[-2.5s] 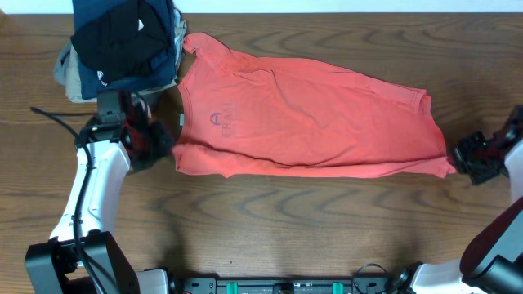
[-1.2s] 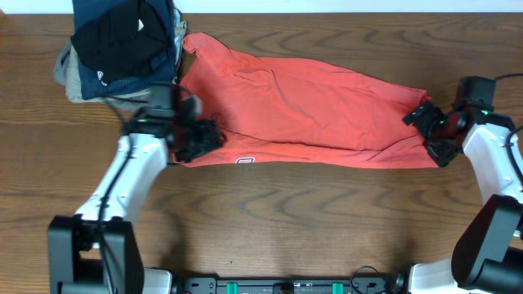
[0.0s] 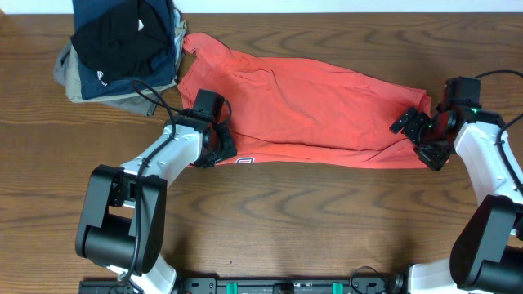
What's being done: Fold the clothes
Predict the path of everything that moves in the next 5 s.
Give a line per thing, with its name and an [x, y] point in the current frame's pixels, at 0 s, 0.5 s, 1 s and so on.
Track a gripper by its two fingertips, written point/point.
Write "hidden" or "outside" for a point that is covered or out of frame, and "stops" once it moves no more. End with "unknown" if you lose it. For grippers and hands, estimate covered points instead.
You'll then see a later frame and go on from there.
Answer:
robot's left gripper: [217, 156]/[231, 151] [216, 158]/[231, 154] [217, 153]/[232, 150] [217, 147]/[232, 145] [217, 140]/[232, 138] [212, 145]/[233, 142] [215, 154]/[235, 152] [216, 154]/[235, 152] [216, 152]/[233, 150] [220, 153]/[233, 152] [226, 153]/[226, 153]

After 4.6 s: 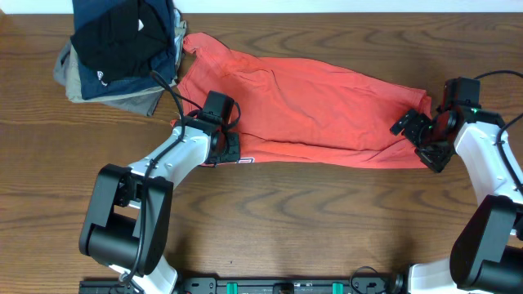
coral red t-shirt: [296, 116] [296, 116] [295, 117] [293, 120] [291, 123] stops
robot's left gripper: [221, 153]/[232, 152] [225, 155]/[226, 155] [217, 161]/[218, 161] [211, 179]/[212, 179] [205, 187]/[206, 187] [201, 202]/[202, 202] [203, 203]/[204, 203] [205, 200]/[206, 200] stops
robot's right gripper: [393, 131]/[420, 158] [393, 131]/[421, 158] [393, 133]/[422, 160] [399, 141]/[428, 169] [408, 143]/[434, 173] [407, 139]/[433, 169] [410, 122]/[432, 145] [412, 129]/[434, 150] [407, 134]/[425, 150] [412, 141]/[419, 147] [409, 138]/[426, 153]

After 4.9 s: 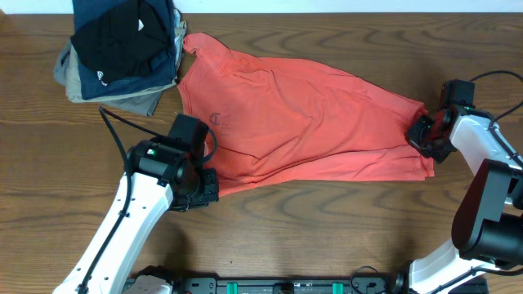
coral red t-shirt: [289, 125] [289, 125] [289, 125] [289, 125] [289, 125] [288, 127] [285, 133] [279, 146] [281, 157] [286, 154] [290, 150]
robot's left gripper: [205, 197]/[206, 197] [206, 197]/[206, 197] [205, 197]/[206, 197] [206, 197]/[206, 197] [205, 197]/[206, 197] [205, 196]/[206, 196] [201, 208]/[202, 208] [191, 235]/[192, 235] [194, 246]/[195, 245] [186, 200]/[187, 200] [193, 154]/[193, 154]
robot's right gripper: [412, 142]/[419, 149] [412, 141]/[426, 152] [409, 140]/[423, 151] [408, 141]/[422, 152] [415, 146]/[415, 146] [429, 160]/[429, 160] [438, 169]/[438, 169] [449, 184]/[449, 184] [476, 197]/[476, 197] [473, 177]/[473, 177] [466, 163]/[466, 163]

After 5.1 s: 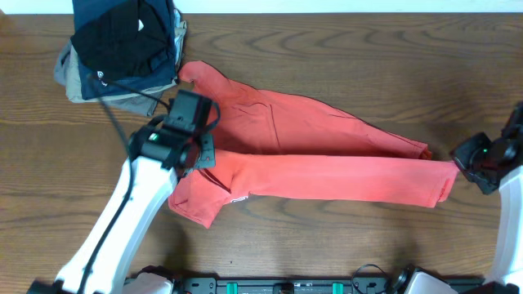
coral red t-shirt: [291, 149] [287, 148] [283, 148] [283, 148] [283, 148] [283, 148] [282, 147] stops
robot's left gripper: [193, 150]/[194, 150] [184, 133]/[185, 133] [167, 123]/[177, 121] [184, 140]/[210, 137] [207, 168]/[233, 168] [208, 167]/[213, 168] [199, 161]/[200, 161] [187, 153]/[189, 153] [164, 149]/[197, 150] [189, 95]/[220, 93] [195, 88]/[220, 86]
robot's right gripper: [461, 161]/[461, 161] [445, 154]/[445, 154] [431, 146]/[433, 149] [411, 133]/[441, 160] [400, 139]/[428, 161] [398, 140]/[426, 161] [404, 144]/[427, 161] [407, 146]/[431, 164] [407, 140]/[437, 162] [404, 134]/[433, 156] [395, 138]/[426, 158]

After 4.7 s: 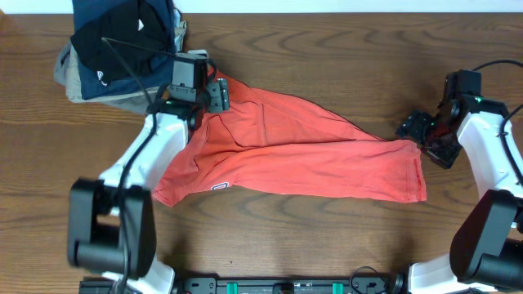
robot's left gripper: [193, 90]/[222, 87] [196, 91]/[221, 88] [202, 96]/[219, 94] [210, 95]/[211, 95] [200, 72]/[201, 72] [198, 76]/[199, 75] [198, 77]/[199, 77] stops
robot's right gripper: [400, 135]/[430, 157] [392, 138]/[423, 158] [391, 138]/[422, 158] [391, 137]/[423, 158] [387, 131]/[419, 150] [347, 123]/[379, 134] [283, 129]/[316, 128] [288, 142]/[322, 126] [300, 131]/[332, 119] [325, 123]/[349, 118] [330, 129]/[351, 126]

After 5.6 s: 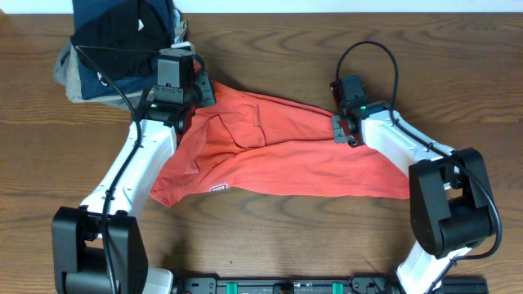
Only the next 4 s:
robot's left gripper: [198, 82]/[199, 81] [197, 73]/[197, 73] [192, 87]/[193, 87] [192, 98]/[193, 98] [192, 102]/[192, 102] stops
robot's right gripper: [351, 129]/[359, 128] [375, 128]/[375, 128] [398, 113]/[400, 113] [376, 115]/[398, 119] [348, 129]/[373, 136] [351, 127]/[375, 133] [354, 122]/[378, 125] [362, 130]/[365, 131] [374, 126]/[374, 126]

